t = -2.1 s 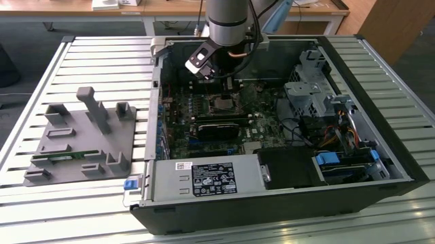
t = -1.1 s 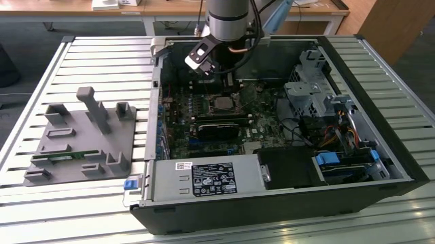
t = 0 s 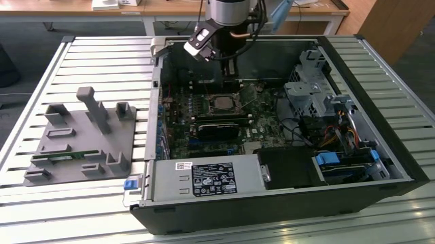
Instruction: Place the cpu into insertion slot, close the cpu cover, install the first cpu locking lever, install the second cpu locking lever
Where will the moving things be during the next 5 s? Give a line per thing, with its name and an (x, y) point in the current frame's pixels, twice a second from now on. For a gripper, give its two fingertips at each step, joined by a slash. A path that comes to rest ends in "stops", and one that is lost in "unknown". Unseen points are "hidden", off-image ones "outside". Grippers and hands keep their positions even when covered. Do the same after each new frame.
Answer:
gripper: (226, 91)/(226, 91) (226, 90)/(226, 89) (227, 93)/(227, 93) (231, 94)/(231, 94) (238, 94)/(238, 94) (244, 93)/(244, 93) (249, 93)/(249, 93) (251, 92)/(251, 92) (253, 92)/(252, 92) (255, 92)/(255, 92) (257, 92)/(257, 92)

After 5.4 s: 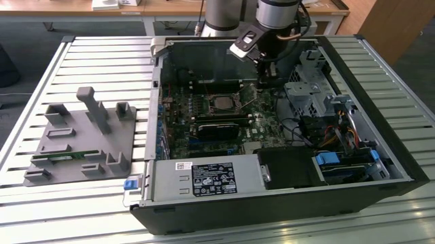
metal cpu locking lever: (249, 102) (249, 102) (249, 102) (249, 102) (249, 102) (249, 102) (248, 101) (247, 101) (245, 100) (242, 99) (240, 98)
gripper: (259, 92)/(259, 92) (260, 93)/(260, 92) (261, 93)/(261, 93) (261, 93)/(261, 93) (261, 94)/(261, 93) (261, 94)/(261, 94) (259, 95)/(259, 95) (255, 95)/(255, 95) (251, 96)/(251, 95) (246, 96)/(246, 96) (242, 96)/(242, 96)

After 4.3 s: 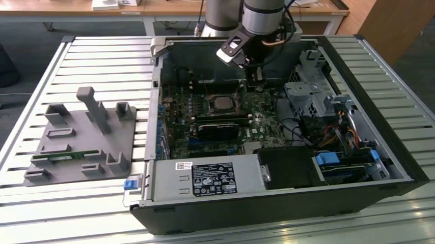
metal cpu locking lever: (243, 99) (241, 98) (238, 98) (236, 98) (234, 98) (233, 98) (232, 99) stops
gripper: (248, 96)/(248, 96) (243, 96)/(243, 96) (240, 96)/(240, 96) (238, 97)/(238, 97) (234, 98)/(234, 98) (230, 99)/(230, 98) (229, 101)/(229, 101) (226, 102)/(226, 102) stops

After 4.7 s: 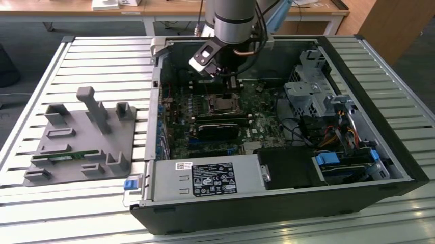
metal cpu locking lever: (230, 100) (229, 100) (228, 101) (227, 102) (226, 103) (226, 104) (225, 105) stops
gripper: (226, 102)/(226, 102) (223, 103)/(223, 102) (221, 103)/(221, 103) (220, 103)/(220, 103) (218, 104)/(218, 103) (218, 105)/(218, 105) stops

